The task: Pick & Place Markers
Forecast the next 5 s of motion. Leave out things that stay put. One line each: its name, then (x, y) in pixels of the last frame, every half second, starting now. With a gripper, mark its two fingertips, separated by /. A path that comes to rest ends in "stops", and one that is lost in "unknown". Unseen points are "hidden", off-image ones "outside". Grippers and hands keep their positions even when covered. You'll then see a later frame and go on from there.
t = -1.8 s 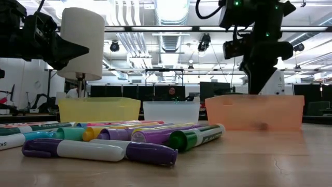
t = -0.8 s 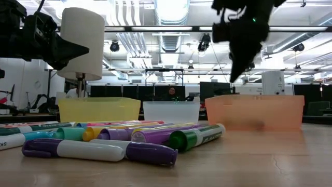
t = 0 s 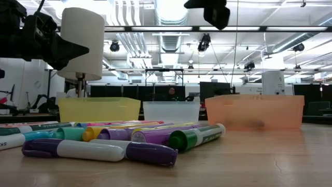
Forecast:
robot's left gripper: (86, 53)/(86, 53) (86, 53)/(86, 53) (86, 52)/(86, 52) (84, 39)/(84, 39) (81, 28)/(81, 28) (95, 44)/(93, 35) (100, 70)/(98, 63) (94, 93)/(91, 91) (85, 117)/(80, 119) (83, 124)/(79, 126) (83, 124)/(83, 124)
robot's right gripper: (186, 1)/(186, 7) (270, 53)/(270, 55) (310, 86)/(309, 87) (300, 85)/(299, 86) (271, 80)/(271, 81) (236, 45)/(235, 47) outside outside outside stops

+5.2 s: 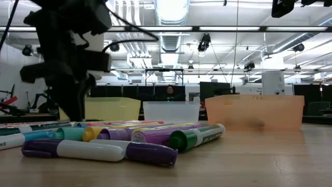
black-capped marker: (80, 122) (110, 74) (164, 35) (193, 50) (222, 66) (232, 83) (247, 118) (252, 125) stops
robot's left gripper: (83, 117)/(82, 117) (109, 72)/(109, 71) (161, 34)/(161, 33) (198, 34)/(199, 33) (218, 61)/(219, 60) (224, 76)/(227, 72) (220, 78)/(225, 73) (178, 62)/(180, 57) (137, 55)/(136, 49) (90, 86)/(87, 84) (70, 99)/(65, 98)

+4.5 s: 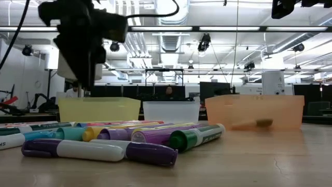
blue-capped marker: (25, 137) (25, 137) (25, 137) (25, 137) (25, 137) (30, 137) (56, 135) (67, 118) (98, 85) (122, 59) (133, 51)
dark green Expo marker: (34, 130) (34, 130) (34, 130) (34, 130) (34, 130) (32, 130) (26, 130) (26, 129) (31, 130) (34, 130) (34, 130)
orange-yellow highlighter: (118, 131) (118, 131) (118, 131) (118, 131) (118, 131) (119, 131) (124, 131) (129, 131) stops
teal highlighter: (93, 132) (93, 132) (93, 132) (93, 132) (93, 132) (96, 132) (114, 131) (127, 129) stops
robot's left gripper: (90, 86)/(87, 84) (70, 99)/(65, 98) (68, 99)/(58, 95) (84, 92)/(69, 90) (79, 104)/(60, 107) (76, 126)/(55, 132) (69, 133)/(65, 134) (69, 114)/(66, 114) (94, 79)/(92, 79) (117, 55)/(116, 55) (128, 51)/(128, 51)

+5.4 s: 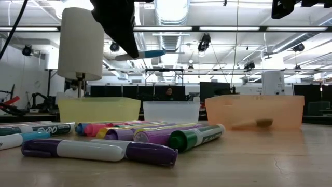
blue-capped marker: (141, 55) (167, 36) (186, 41) (202, 51) (218, 62) (221, 64) (221, 64) (222, 71) (229, 106) (241, 126) (241, 126)
robot's left gripper: (134, 54)/(134, 54) (153, 40)/(153, 39) (207, 46)/(208, 45) (209, 71)/(210, 70) (212, 62)/(213, 61) (213, 61)/(214, 60) (212, 62)/(213, 61) (213, 62)/(213, 61) (212, 63)/(215, 58) (205, 60)/(209, 55) (196, 52)/(199, 46)

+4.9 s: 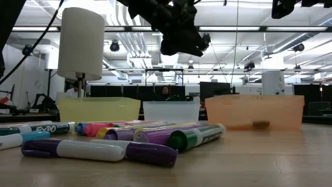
blue-capped marker: (11, 141) (11, 141) (13, 141) (14, 141) (33, 143) (36, 143) (43, 132) (55, 112) (67, 91) (139, 59) (186, 45)
dark green Expo marker: (34, 130) (34, 130) (34, 130) (34, 130) (33, 131) (28, 131) stops
robot's left gripper: (197, 51)/(199, 45) (185, 53)/(187, 47) (133, 60)/(130, 52) (60, 108)/(61, 107) (51, 118)/(54, 116) (72, 104)/(80, 96) (65, 132)/(71, 130) (61, 146)/(62, 147) (95, 90)/(96, 89) (160, 49)/(161, 48) (192, 36)/(194, 35)

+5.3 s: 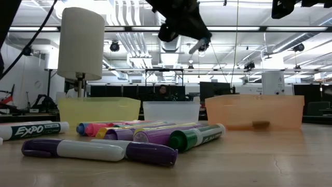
blue-capped marker: (199, 45) (223, 71) (239, 88) (254, 105) (270, 122) stops
purple-capped marker: (73, 150) (73, 150) (73, 150) (73, 150) (73, 150) (73, 150) (79, 148) (85, 146) (112, 93) (205, 52) (218, 56)
purple-capped marker: (133, 152) (133, 152) (133, 152) (133, 152) (133, 152) (133, 152) (140, 148) (147, 144) (150, 142) stops
green Expo marker: (197, 137) (197, 137) (197, 137) (197, 137) (197, 137) (197, 137) (200, 135) (203, 134) stops
purple highlighter: (169, 135) (169, 135) (169, 135) (169, 135) (169, 135) (169, 135) (173, 134) (179, 133) stops
violet highlighter: (138, 133) (138, 133) (138, 133) (138, 133) (138, 133) (138, 133) (143, 133) (150, 131) (153, 131) stops
robot's left gripper: (202, 37)/(203, 35) (222, 60)/(223, 59) (226, 66)/(230, 61) (203, 61)/(208, 52) (139, 18)/(136, 3) (94, 67)/(80, 56) (86, 122)/(68, 122) (82, 145)/(71, 148) (106, 80)/(104, 80) (205, 48)/(206, 46) (214, 60)/(215, 58)

